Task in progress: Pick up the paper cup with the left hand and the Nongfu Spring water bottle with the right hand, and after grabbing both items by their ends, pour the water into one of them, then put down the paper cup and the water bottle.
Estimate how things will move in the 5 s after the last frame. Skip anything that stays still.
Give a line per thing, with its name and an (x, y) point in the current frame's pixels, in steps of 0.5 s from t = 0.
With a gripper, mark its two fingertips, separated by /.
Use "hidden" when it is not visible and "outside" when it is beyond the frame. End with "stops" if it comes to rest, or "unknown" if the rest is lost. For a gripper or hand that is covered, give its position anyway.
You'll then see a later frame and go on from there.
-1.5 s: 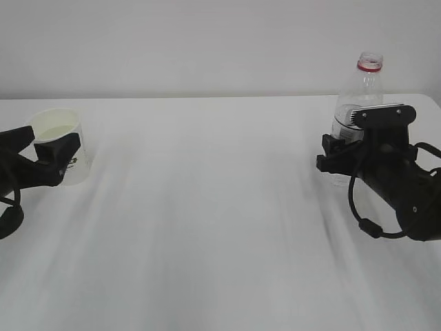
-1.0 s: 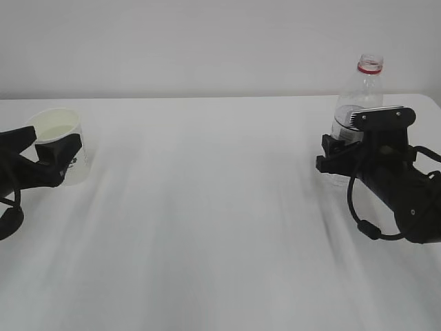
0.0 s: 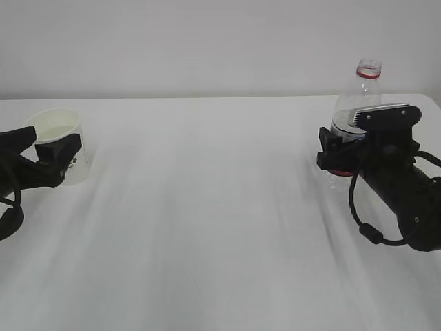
robot's left gripper: (37, 134)/(75, 139) (37, 133)/(74, 139) (20, 105)/(60, 113) outside/(19, 78) outside outside outside outside stops
robot's right gripper: (325, 135)/(363, 129) (333, 149)/(371, 142) (342, 157)/(383, 150) (357, 138)/(400, 131) (371, 117)/(417, 110) (389, 100)/(437, 91) (425, 91)/outside outside outside outside outside

